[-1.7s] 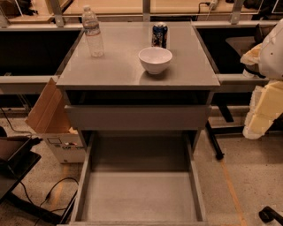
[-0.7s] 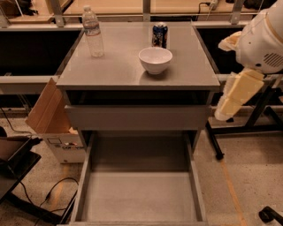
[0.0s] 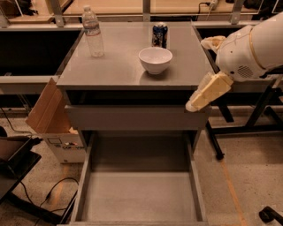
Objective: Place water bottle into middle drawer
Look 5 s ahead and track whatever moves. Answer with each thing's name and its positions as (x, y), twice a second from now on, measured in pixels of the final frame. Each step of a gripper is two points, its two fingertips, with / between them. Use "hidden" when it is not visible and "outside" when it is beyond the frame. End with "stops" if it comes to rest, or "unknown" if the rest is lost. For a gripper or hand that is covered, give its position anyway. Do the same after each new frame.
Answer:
robot gripper with yellow fingers: (188, 109)/(202, 43) (176, 97)/(198, 36) (170, 90)/(194, 31) (162, 80)/(186, 26) (144, 61)/(171, 20) (130, 50)/(162, 17) (121, 41)/(158, 11) (115, 36)/(153, 7) (107, 36)/(143, 8) (97, 34)/(133, 9) (86, 33)/(123, 11)

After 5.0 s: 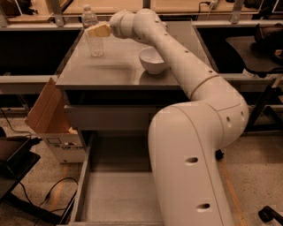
clear plastic water bottle: (93, 33) (92, 33) (92, 33) (90, 33) (88, 33) (86, 33) (90, 19) (97, 4) (105, 1) (93, 29) (111, 80)
robot gripper with yellow fingers: (86, 33)/(123, 11) (82, 32)/(114, 15) (77, 32)/(104, 19) (74, 32)/(97, 22) (74, 31)/(94, 22) (74, 30)/(92, 22) (79, 15)/(96, 11) (84, 0)/(102, 0) (84, 0)/(107, 0) (72, 22)/(99, 15) (95, 80)/(119, 66)

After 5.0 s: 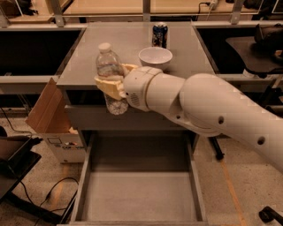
clear plastic water bottle: (111, 80) (113, 85) (120, 106) (127, 131) (129, 150) (123, 152) (115, 156) (109, 162) (110, 168) (110, 171) (109, 171)
robot gripper with yellow fingers: (95, 80)/(119, 66) (97, 84)/(120, 71) (106, 105)/(126, 92) (115, 131)/(132, 117) (118, 151)/(134, 136) (112, 153)/(127, 138) (106, 158)/(118, 143) (101, 165)/(112, 150) (102, 171)/(111, 156) (103, 174)/(111, 159) (103, 175)/(111, 159)

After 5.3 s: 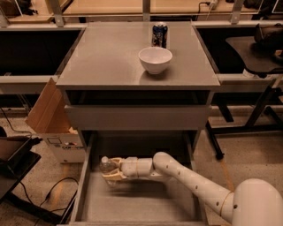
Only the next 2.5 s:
robot gripper with yellow fingers: (102, 176)/(111, 159) (102, 182)/(109, 157) (104, 191)/(111, 151) (112, 196)/(116, 154) (126, 205)/(127, 158) (128, 221)/(133, 165)

